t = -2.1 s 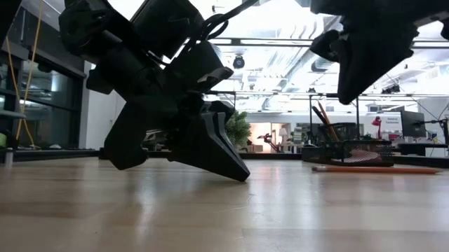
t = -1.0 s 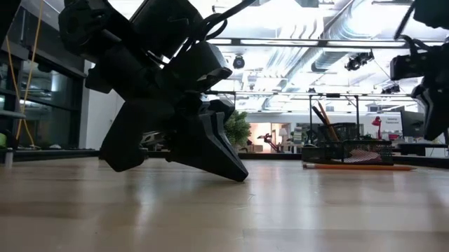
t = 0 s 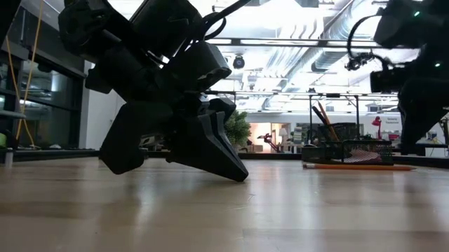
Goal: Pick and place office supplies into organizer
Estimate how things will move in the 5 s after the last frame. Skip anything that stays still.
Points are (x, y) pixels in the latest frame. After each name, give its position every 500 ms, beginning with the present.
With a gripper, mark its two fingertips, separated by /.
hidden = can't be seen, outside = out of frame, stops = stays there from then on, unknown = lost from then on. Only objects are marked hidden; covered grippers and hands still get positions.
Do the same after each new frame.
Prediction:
orange pencil: (359, 167) (359, 167) (358, 165) (357, 164) (356, 162) (343, 155) (315, 114) (306, 67) (320, 27) (329, 4) hidden
robot's left gripper: (242, 181)/(242, 181) (241, 182)/(241, 182) (241, 182)/(241, 182) (240, 182)/(240, 182) (241, 182)/(240, 182) (241, 182)/(241, 182) (240, 182)/(240, 182) (243, 178)/(242, 178) (270, 96)/(270, 96) outside outside
robot's right gripper: (406, 147)/(405, 147) (410, 161)/(411, 158) (416, 171)/(415, 166) (417, 174)/(415, 172) (416, 174)/(416, 174) (401, 171)/(401, 171) (360, 131)/(360, 131) (346, 93)/(346, 93) (344, 50)/(344, 50) (337, 14)/(337, 14) outside

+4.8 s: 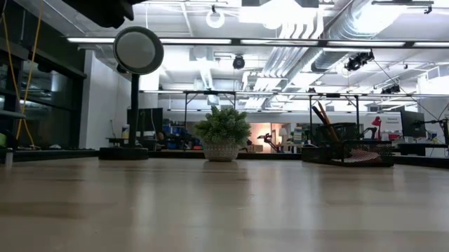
orange pencil: hidden hidden hidden hidden hidden hidden (271, 13) (287, 19) (306, 42) (309, 64) (310, 66)
robot's left gripper: outside outside outside outside outside outside outside (286, 9)/(286, 9) (309, 35)/(309, 35) (312, 62)/(312, 62) (313, 69)/(313, 69)
robot's right gripper: outside outside outside outside outside outside (347, 29)/(343, 33) (352, 70)/(352, 70) (349, 92)/(349, 92) (349, 81)/(349, 81) (350, 78)/(350, 78)

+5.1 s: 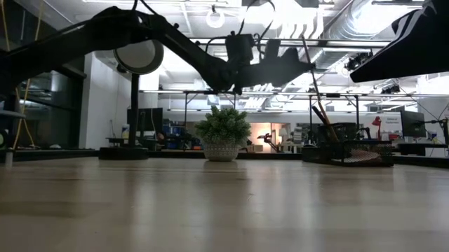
orange pencil: (311, 67) (315, 65) (318, 66) (320, 77) (322, 82) (325, 79) (327, 75) (325, 76) (319, 76) stops
robot's left gripper: (314, 64)/(314, 64) (317, 61)/(317, 61) (321, 59)/(321, 59) (324, 78)/(324, 78) (326, 76)/(326, 76) (326, 74)/(326, 74) (330, 69)/(330, 69) (328, 70)/(328, 70) (323, 72)/(323, 72) stops
robot's right gripper: (350, 78)/(350, 78) (349, 79)/(349, 79) (347, 80)/(347, 80) (338, 33)/(338, 33) (325, 19)/(328, 17) (324, 42)/(334, 39) (310, 48)/(318, 45) (306, 51)/(311, 50) (308, 52)/(310, 52) stops

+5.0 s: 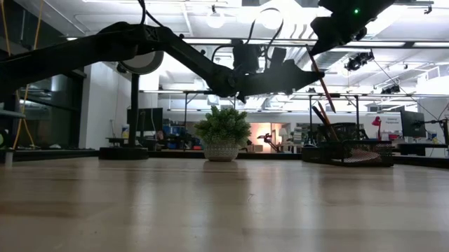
orange pencil: (321, 79) (321, 79) (325, 77) (325, 78) (337, 77) (341, 81) (337, 98) (334, 117) (333, 126) stops
robot's left gripper: (324, 74)/(324, 73) (325, 74)/(325, 74) (328, 72)/(328, 72) (328, 74)/(328, 74) (325, 88)/(328, 87) (330, 109)/(332, 107) (333, 103)/(333, 103) (333, 100)/(334, 99) (330, 101)/(330, 100) (330, 100)/(330, 99) (362, 82)/(362, 81)
robot's right gripper: (310, 54)/(310, 54) (308, 57)/(314, 56) (308, 55)/(310, 55) (309, 56)/(309, 56) (317, 54)/(318, 54) (332, 63)/(333, 62) (326, 71)/(327, 71) (319, 94)/(320, 94) (324, 103)/(328, 103) (321, 88)/(332, 88) (315, 56)/(320, 61)

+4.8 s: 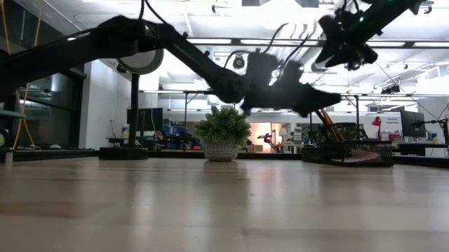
robot's left gripper: (343, 97)/(343, 96) (366, 88)/(366, 87) (386, 93)/(385, 92) (289, 64)/(288, 63) (182, 65)/(173, 63) outside outside outside outside outside outside
robot's right gripper: (315, 63)/(322, 67) (327, 54)/(331, 58) (343, 75)/(347, 79) (336, 70)/(334, 78) (336, 67)/(333, 75) (331, 71)/(328, 79) (321, 76)/(319, 84) (314, 90)/(312, 98) (283, 86)/(283, 92) (280, 93)/(279, 98) (280, 93)/(279, 98)

